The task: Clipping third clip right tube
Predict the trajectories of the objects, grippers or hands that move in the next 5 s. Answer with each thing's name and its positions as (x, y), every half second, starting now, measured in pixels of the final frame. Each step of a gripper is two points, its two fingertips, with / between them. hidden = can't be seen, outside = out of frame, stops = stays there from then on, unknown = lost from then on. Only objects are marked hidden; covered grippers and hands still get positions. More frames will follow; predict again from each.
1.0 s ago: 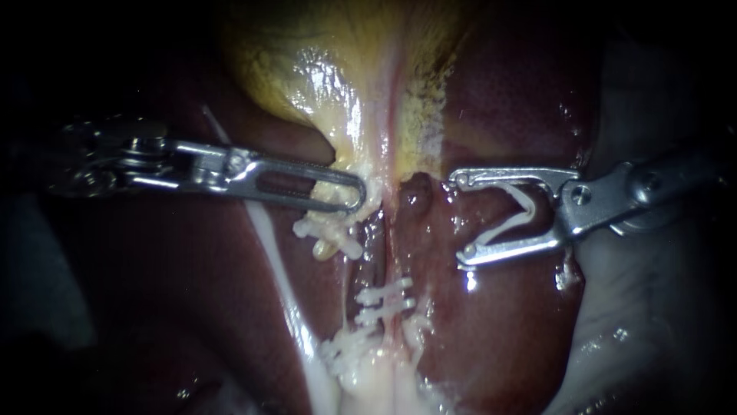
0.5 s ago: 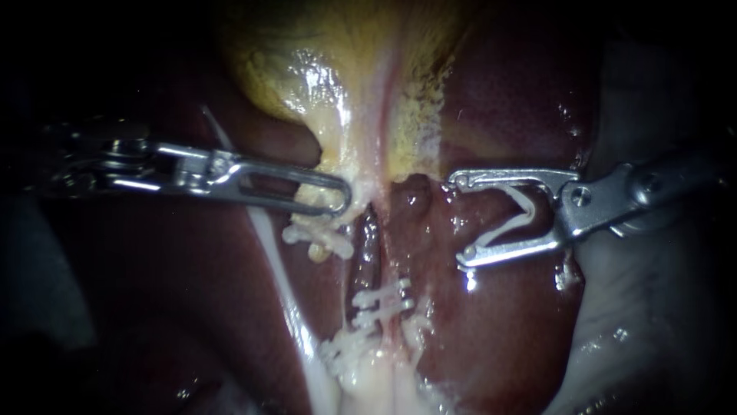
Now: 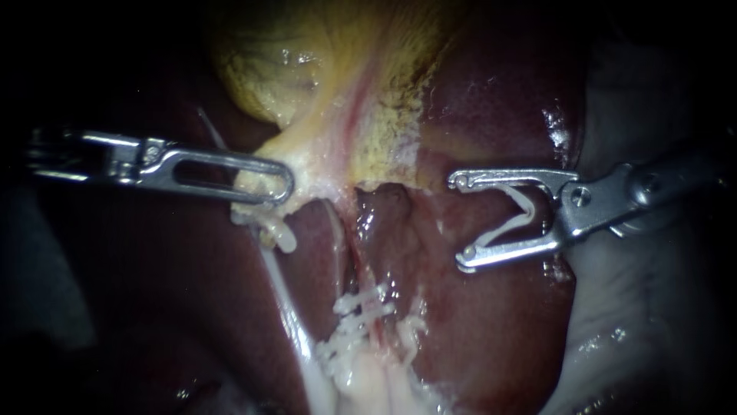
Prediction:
white surgical clip: (504, 213) (499, 218) (462, 238) (431, 248) (405, 255) (391, 255) (386, 252) (376, 247) (368, 238) (359, 229) (351, 227)
right gripper: (451, 180)/(458, 261) (446, 183)/(453, 264) (419, 208)/(421, 279) (393, 224)/(388, 290) (370, 234)/(359, 297) (359, 234)/(344, 297) (356, 233)/(342, 294) (347, 228)/(339, 285) (334, 219)/(330, 273) (321, 210)/(322, 261) (311, 210)/(313, 257)

